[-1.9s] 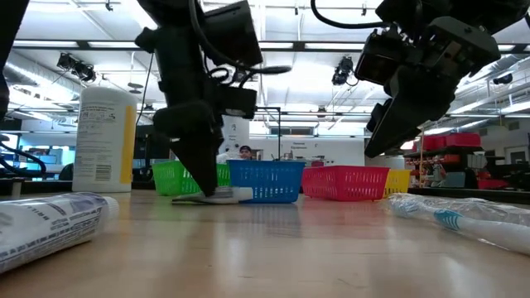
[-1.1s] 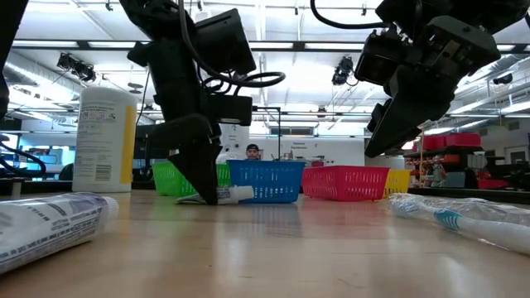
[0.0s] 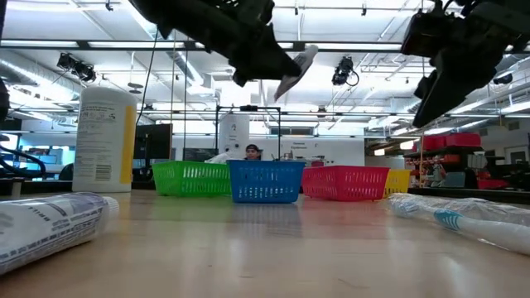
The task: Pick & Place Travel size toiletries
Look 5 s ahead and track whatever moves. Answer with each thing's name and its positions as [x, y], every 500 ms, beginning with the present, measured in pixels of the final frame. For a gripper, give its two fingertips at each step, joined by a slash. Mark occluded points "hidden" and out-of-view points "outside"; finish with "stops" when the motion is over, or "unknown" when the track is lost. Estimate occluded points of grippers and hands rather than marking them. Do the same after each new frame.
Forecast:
small gray tube with white cap: [296, 72] [299, 65] [302, 58] [304, 55] [303, 57] [303, 62] [318, 96] [337, 139] hidden hidden hidden
robot's left gripper: [297, 77]/[300, 73] [299, 74]/[301, 71] [305, 62]/[306, 59] [306, 58]/[308, 55] [307, 58]/[308, 55] [306, 59]/[308, 56] [297, 74]/[302, 69] [292, 81]/[299, 76] [292, 83]/[299, 76] [287, 94]/[293, 85] [288, 88]/[292, 78]
robot's right gripper: [423, 119]/[417, 126] [345, 57]/[347, 63] [320, 44]/[319, 55] [316, 29]/[316, 42] [311, 27]/[311, 37] [307, 35]/[308, 39] [314, 73]/[316, 75] [331, 129]/[334, 130] [326, 149]/[334, 149] [325, 88]/[330, 94] [366, 80]/[356, 94]

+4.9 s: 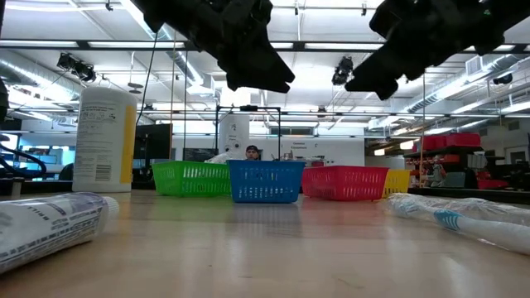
plastic-wrapped toothbrush: [462, 221] [462, 221] [462, 221] [462, 221] [442, 220] [413, 218] [410, 218] [393, 218] [363, 184] [331, 142] [298, 99]
robot's left gripper: [288, 89]/[293, 80] [288, 87]/[292, 77] [277, 97]/[279, 85] [266, 81]/[262, 64] [263, 76]/[257, 57] [264, 78]/[260, 60] [264, 78]/[260, 60] [264, 78]/[260, 60] [264, 78]/[260, 60] [267, 87]/[269, 73] [266, 102]/[268, 94]
robot's right gripper: [354, 75]/[347, 87] [391, 100]/[381, 116] [406, 127]/[395, 141] [390, 115]/[377, 128] [455, 144]/[412, 155] [427, 221]/[389, 209] [397, 162]/[372, 156] [393, 224]/[355, 211] [365, 222]/[357, 219] [321, 155]/[320, 155] [310, 100]/[310, 100]

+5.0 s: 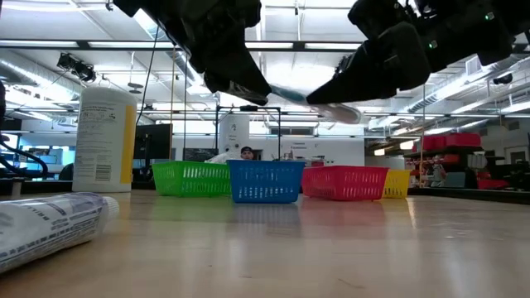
plastic-wrapped toothbrush: [298, 99] [268, 101] [237, 103] [207, 104] [195, 150] [195, 164] [197, 170] stops
robot's left gripper: [266, 102]/[268, 94] [267, 101]/[267, 99] [247, 125]/[248, 125] [195, 101]/[196, 102] [194, 153]/[195, 153] [186, 167]/[188, 167] [199, 154]/[206, 153] [222, 134]/[226, 126] [223, 106]/[221, 93] stops
robot's right gripper: [310, 100]/[310, 100] [306, 102]/[305, 103] [299, 103]/[298, 105] [296, 111]/[297, 113] [294, 110]/[296, 112] [293, 106]/[294, 109] [293, 106]/[294, 110] [296, 108]/[295, 112] [300, 103]/[297, 110] [389, 132]/[380, 144] outside

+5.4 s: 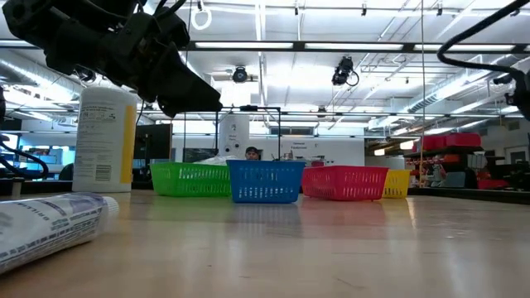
white printed toothpaste tube: [48, 228] [48, 228] [48, 228] [48, 228] [48, 228] [48, 228] [48, 228] [48, 228] [48, 228] [54, 231] [133, 215]
robot's left gripper: [221, 107]/[219, 98] [219, 112]/[217, 103] [217, 116]/[215, 107] [219, 114]/[220, 104] [232, 89]/[234, 73] [245, 121]/[250, 109] [247, 122]/[251, 110] [206, 85]/[179, 65] [141, 134]/[75, 121] [102, 216]/outside [132, 248]/[92, 252]
robot's right gripper: outside outside outside [422, 168]/[426, 173] [281, 90]/[283, 94] [272, 137]/[275, 139] [267, 138]/[273, 144] [268, 91]/[265, 106] [289, 73]/[285, 100] [326, 41]/[315, 75] [323, 47]/[314, 78]

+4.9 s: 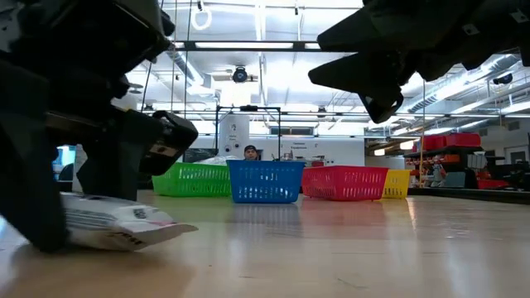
white printed toothpaste tube: [112, 222] [217, 187] [343, 92] [323, 105] [320, 129] [327, 125] [329, 123] [327, 119] [325, 117] [332, 125] [345, 146]
robot's left gripper: [121, 258]/[63, 267] [223, 204]/[215, 204] [349, 96]/[352, 95] [328, 100]/[330, 100] [328, 127]/[329, 127] [337, 130]/[338, 130] [338, 125]/[339, 125] [338, 121]/[339, 121] [337, 113]/[338, 111] [333, 117]/[336, 114] [325, 122]/[332, 119]
robot's right gripper: [324, 45]/[314, 77] [334, 28]/[323, 58] [410, 41]/[403, 52] [395, 71]/[396, 69] [380, 86]/[385, 83] [363, 107]/[366, 107] [348, 109]/[349, 109] [354, 121]/[354, 118] [350, 117]/[350, 114] [352, 119]/[352, 119] [368, 141]/[368, 140]

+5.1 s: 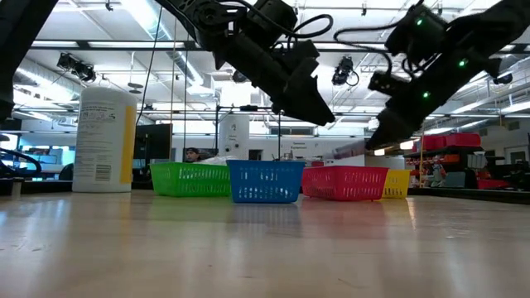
robot's left gripper: [325, 122]/[333, 119] [325, 122]/[333, 119] [303, 109]/[309, 101] [237, 49]/[241, 44] [175, 24]/[176, 15] [146, 24]/[144, 14] [146, 39]/[140, 30] [141, 44]/[133, 34] [140, 46]/[130, 36] [141, 59]/[133, 50] [141, 70]/[132, 64]
robot's right gripper: [367, 146]/[367, 145] [355, 155]/[357, 153] [332, 119]/[333, 123] [355, 35]/[350, 47] [376, 33]/[370, 46] [381, 41]/[375, 53] [407, 45]/[399, 56] [426, 58]/[417, 69] [418, 69]/[410, 79] [414, 80]/[408, 89] [413, 80]/[407, 89]

